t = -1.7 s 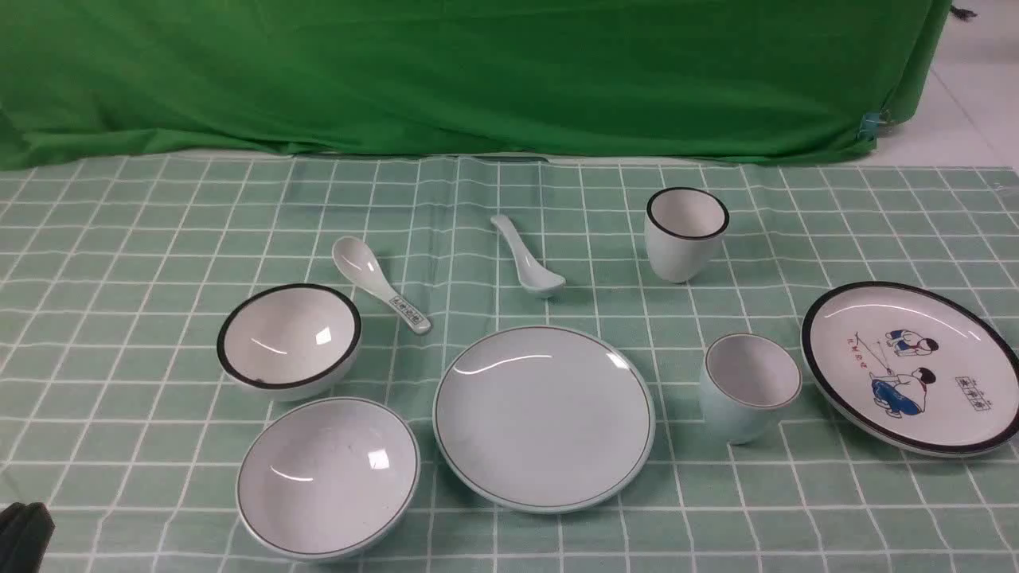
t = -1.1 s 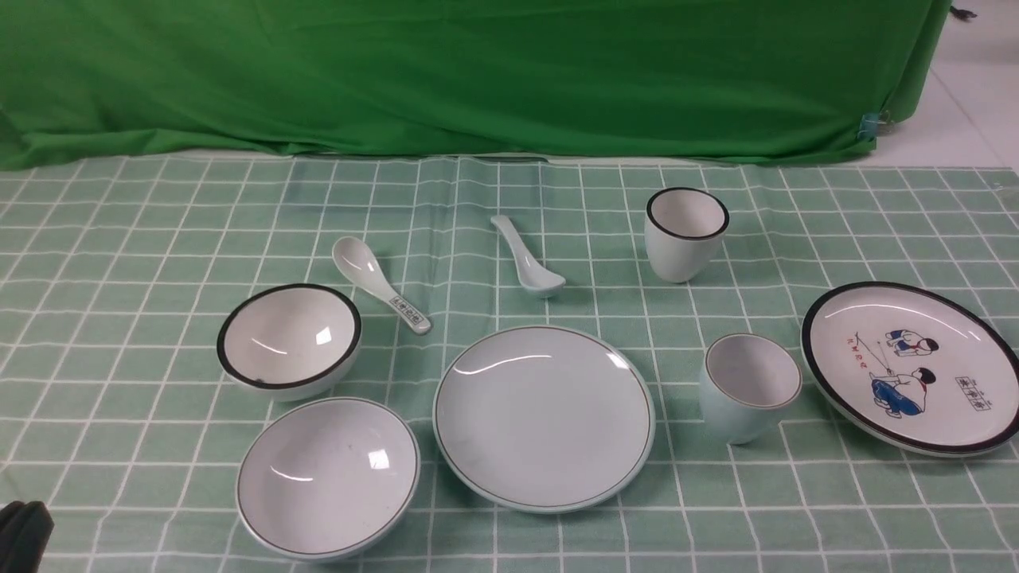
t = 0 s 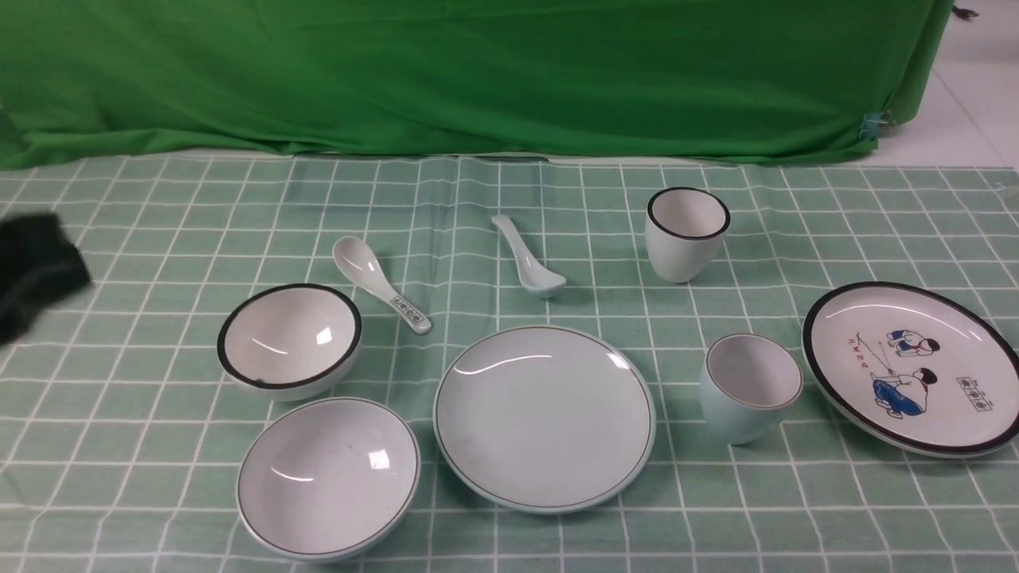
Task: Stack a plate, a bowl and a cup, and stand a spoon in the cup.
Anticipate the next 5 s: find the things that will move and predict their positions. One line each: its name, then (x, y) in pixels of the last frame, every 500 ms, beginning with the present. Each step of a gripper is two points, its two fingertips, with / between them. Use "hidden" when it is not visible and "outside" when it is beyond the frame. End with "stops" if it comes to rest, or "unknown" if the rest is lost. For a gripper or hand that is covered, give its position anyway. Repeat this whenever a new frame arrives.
pale blue bowl: (328, 479) (328, 479) (357, 468) (430, 439) (502, 410) (547, 393) stops
pale blue cup: (750, 387) (750, 387) (750, 387) (750, 387) (750, 387) (728, 371) (674, 330) (620, 289) (555, 345) (549, 368) (549, 368)
robot's left gripper: (119, 336)/(121, 336) (242, 426)/(242, 426) (230, 466)/(290, 470) (266, 462)/(270, 462) (474, 350)/(477, 350) (486, 389)/(489, 389) (483, 379)/(493, 379) (429, 301)/(466, 304) (272, 251)/(273, 251) (289, 230)/(290, 230) (426, 169)/(427, 169)
robot's right gripper: outside outside (1014, 383)/(1017, 382) outside (961, 318)/(964, 318) (804, 357)/(850, 355) (767, 378)/(807, 376) (715, 246)/(724, 246) (580, 341)/(589, 338) (564, 346)/(605, 333) (774, 181)/(781, 177)

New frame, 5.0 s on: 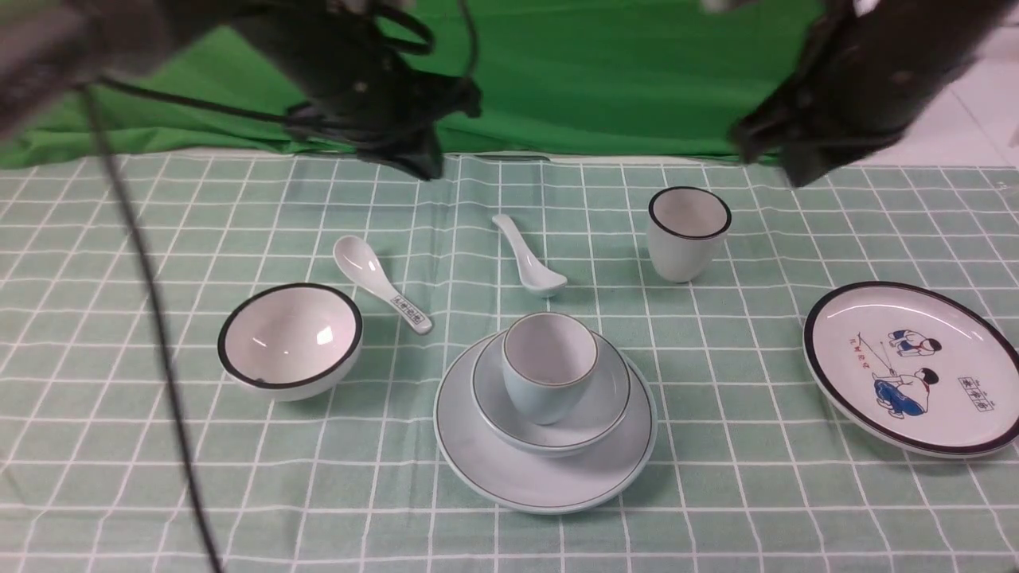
plain pale ceramic spoon: (529, 261) (521, 261) (514, 261) (506, 261) (498, 232) (490, 203) (500, 206) (536, 255) (570, 304) (567, 323) (567, 323)
robot's left gripper: (426, 169)/(427, 169) (493, 210)/(539, 208) (494, 237)/(541, 236) (507, 239)/(519, 240) (498, 184)/(501, 185) (466, 98)/(470, 98) (552, 169)/(556, 170) (593, 225)/(597, 227) (593, 260)/(598, 264) (539, 270)/(576, 295) (355, 246)/(357, 247)
robot's right gripper: (774, 181)/(781, 177) (965, 202)/(972, 200) (964, 211)/(976, 207) (963, 211)/(978, 207) (962, 211)/(977, 206) (962, 211)/(978, 206) (948, 197)/(968, 191) (941, 189)/(963, 183) (940, 189)/(963, 182) (978, 165)/(1000, 159) outside

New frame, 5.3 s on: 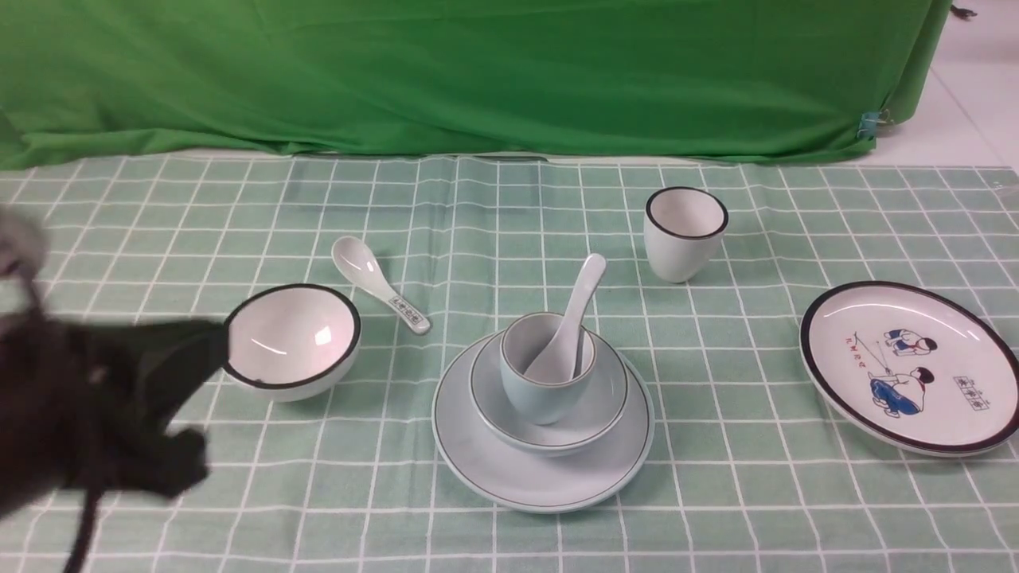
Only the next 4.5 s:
robot's left gripper: (224, 328)/(224, 328) (111, 445)/(113, 446) (106, 443)/(107, 443) outside (14, 518)/(16, 518) stops

